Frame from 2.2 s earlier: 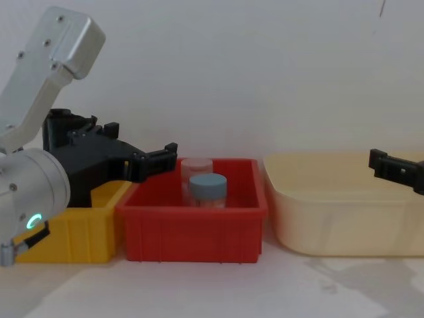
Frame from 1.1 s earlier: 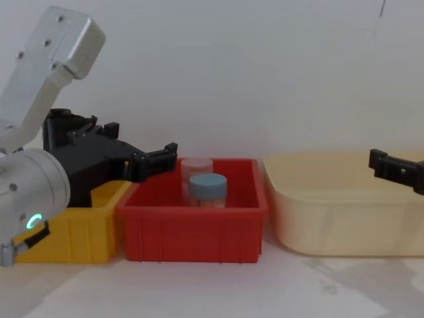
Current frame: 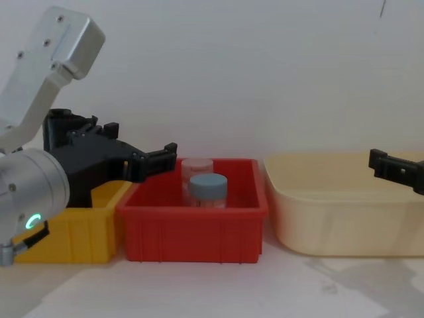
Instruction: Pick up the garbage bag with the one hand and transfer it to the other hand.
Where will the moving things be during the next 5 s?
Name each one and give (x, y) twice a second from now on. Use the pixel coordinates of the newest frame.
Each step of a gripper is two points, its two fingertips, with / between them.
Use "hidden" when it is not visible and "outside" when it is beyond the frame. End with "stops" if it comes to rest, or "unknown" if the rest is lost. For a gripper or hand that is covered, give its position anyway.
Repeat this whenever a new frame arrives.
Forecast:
black garbage bag roll: (72, 178) (72, 178) (72, 178) (72, 178) (72, 178) (73, 178) (76, 178) (79, 178) (85, 166) (95, 126) (123, 81)
left gripper: (172, 157)/(113, 133) (150, 165)/(86, 142) (112, 165)/(50, 145) (92, 165)/(32, 145) (86, 164)/(28, 145) (82, 163)/(27, 145) (89, 162)/(44, 146) (95, 160)/(61, 147) (103, 148)/(72, 134) (113, 109)/(82, 95) (139, 65)/(111, 55)
right gripper: (376, 166)/(371, 158) (376, 166)/(371, 158) (376, 166)/(371, 158) (376, 166)/(371, 158) (376, 166)/(371, 158) (376, 166)/(371, 158) (376, 166)/(371, 158) (376, 166)/(371, 158) (376, 166)/(371, 158) (370, 158)/(396, 150) (352, 142)/(408, 135)

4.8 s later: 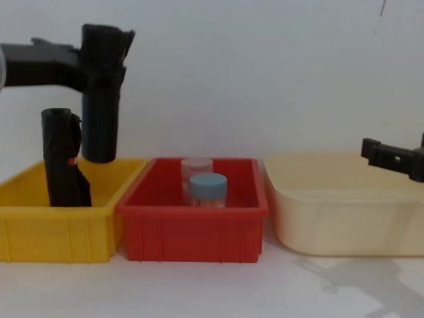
black garbage bag roll: (103, 93) (154, 62) (202, 44) (235, 43) (251, 54) (264, 61) (272, 65) (269, 70) (269, 74) (272, 78) (273, 80)
left gripper: (119, 77)/(89, 64) (170, 48)/(144, 41) (219, 21)/(199, 19) (254, 13)/(238, 13) (273, 27)/(256, 25) (287, 36)/(270, 33) (297, 38)/(282, 36) (295, 46)/(279, 41) (295, 50)/(280, 45) (297, 52)/(283, 48) (299, 53)/(285, 50)
right gripper: (364, 149)/(421, 142) (335, 132)/(388, 125) (309, 121)/(355, 115) (294, 110)/(337, 107) (286, 105)/(325, 105) (266, 113)/(301, 112) (246, 126)/(279, 125) (244, 131)/(273, 129) (239, 131)/(265, 129) (234, 127)/(257, 126) (232, 125)/(250, 123)

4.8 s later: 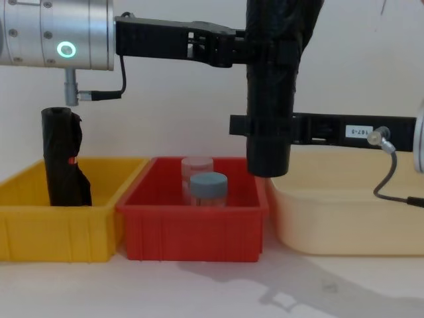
black garbage bag roll: (274, 80) (272, 81) (278, 76) (296, 70) (312, 75) (322, 122) (332, 168) (334, 179) stops
left gripper: (299, 53)/(285, 50) (299, 54)/(285, 50) (301, 58)/(278, 51) (276, 49)/(246, 41) (249, 45)/(215, 38) (219, 62)/(188, 58) (188, 80)/(162, 78) (176, 89)/(149, 87) (172, 92)/(144, 89) stops
right gripper: (231, 125)/(252, 124) (235, 124)/(248, 123) (239, 118)/(252, 117) (259, 114)/(270, 113) (279, 110)/(289, 110) (298, 109)/(307, 108) (317, 108)/(326, 106) (329, 93)/(337, 90) (320, 65)/(329, 63) (283, 54)/(293, 52) (232, 78)/(244, 75)

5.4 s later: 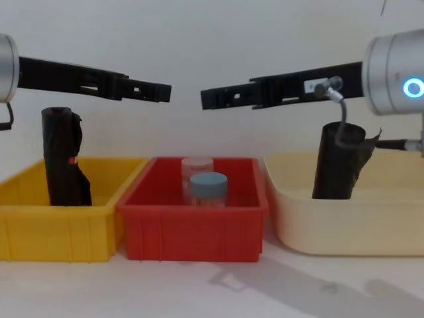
toothpick jar with blue lid: (208, 203) (208, 203) (208, 203) (208, 203) (208, 203) (208, 203) (208, 203) (208, 203) (208, 203) (207, 201) (210, 170)
left gripper: (170, 93)/(143, 90) (170, 93)/(143, 90) (161, 98)/(133, 94) (146, 103)/(117, 100) (140, 106)/(110, 102) stops
right gripper: (202, 100)/(217, 97) (189, 127)/(205, 123) (186, 147)/(202, 141) (187, 155)/(203, 149) (183, 155)/(199, 150) (173, 161)/(191, 155) (171, 169)/(188, 163) (176, 182)/(192, 173) (178, 191)/(194, 181) (181, 190)/(193, 182) (186, 154)/(196, 148)

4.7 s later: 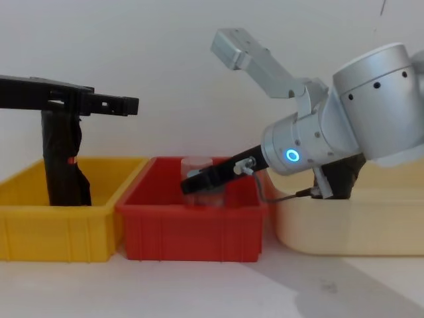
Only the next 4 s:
toothpick jar with blue lid: (206, 199) (213, 151) (245, 97) (288, 78) (303, 175) (306, 199) stops
left gripper: (138, 106)/(107, 102) (138, 106)/(107, 102) (138, 106)/(107, 102) (138, 106)/(107, 102) (138, 106)/(107, 102) (144, 100)/(105, 91) (156, 93)/(116, 83) (169, 87)/(129, 77) (179, 81)/(140, 72)
right gripper: (182, 187)/(192, 180) (189, 132)/(198, 127) (223, 72)/(231, 67) (270, 50)/(276, 46) (288, 57)/(295, 54) (274, 44)/(284, 43) (264, 44)/(275, 44) (255, 49)/(267, 49) (248, 53)/(261, 54)

